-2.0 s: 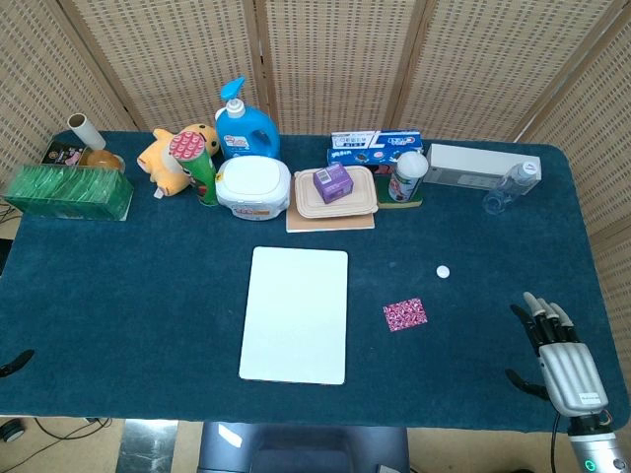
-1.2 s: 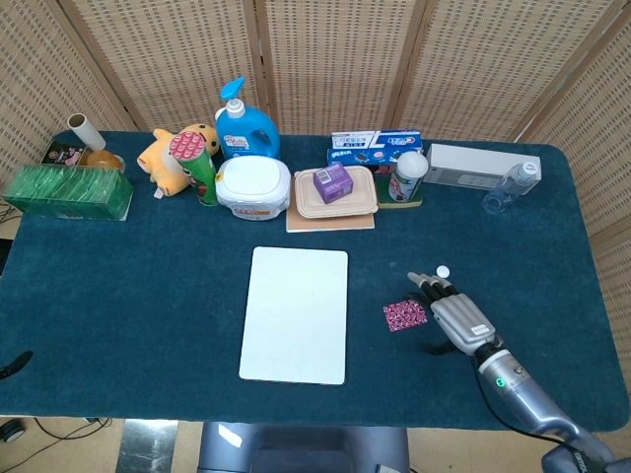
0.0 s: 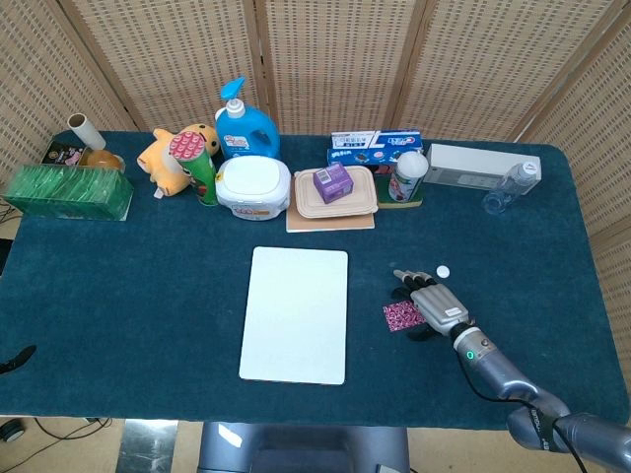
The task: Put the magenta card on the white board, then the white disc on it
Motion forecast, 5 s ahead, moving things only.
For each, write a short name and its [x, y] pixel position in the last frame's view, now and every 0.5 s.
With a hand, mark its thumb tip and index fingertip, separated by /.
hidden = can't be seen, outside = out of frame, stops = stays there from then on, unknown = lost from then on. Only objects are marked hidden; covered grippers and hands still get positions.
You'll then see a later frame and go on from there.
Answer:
magenta patterned card: [405, 314] [405, 314] [405, 314] [405, 314] [406, 314] [404, 313] [367, 308] [319, 317] [299, 326] stops
right robot hand: [407, 334]/[392, 295] [405, 331]/[391, 297] [405, 329]/[392, 297] [407, 329]/[394, 298] [408, 329]/[397, 300] [408, 328]/[396, 299] [371, 323]/[359, 294] [324, 332]/[312, 304] [303, 339]/[289, 303] [325, 329]/[310, 282] [389, 295]/[382, 261]

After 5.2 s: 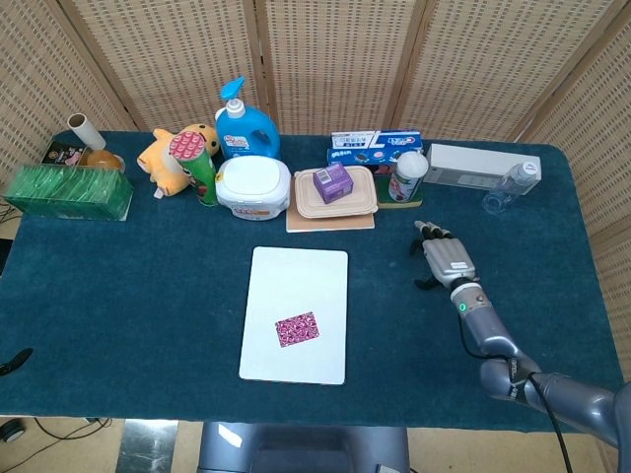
small white disc: hidden [443, 272] [443, 272] [443, 272] [443, 272] [443, 272] [442, 272] [441, 272] [425, 276] [378, 301] [331, 324]
right robot hand: [415, 282]/[411, 252] [437, 284]/[434, 262] [442, 281]/[439, 264] [442, 281]/[439, 264] [441, 281]/[439, 264] [443, 281]/[441, 264] [444, 280]/[442, 265] [443, 280]/[441, 265] [427, 285]/[424, 269] [381, 310]/[375, 293] [334, 332]/[327, 316]

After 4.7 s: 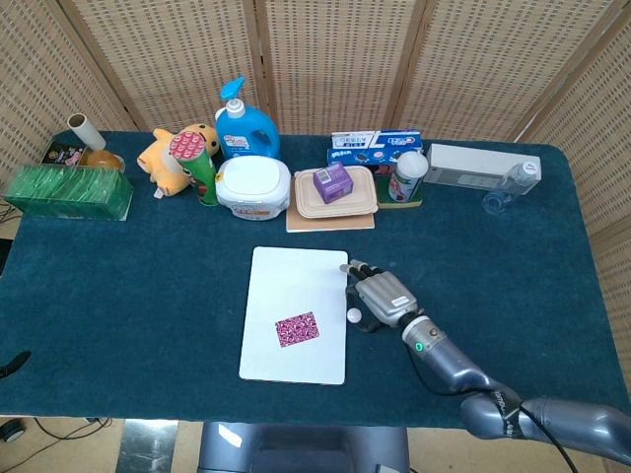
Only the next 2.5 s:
small white disc: [354, 315] [315, 330] [303, 328] [298, 326] stops
right robot hand: [357, 324]/[350, 307] [319, 338]/[312, 322] [307, 336]/[301, 320] [301, 335]/[293, 317] [315, 335]/[299, 301] [366, 325]/[344, 274]

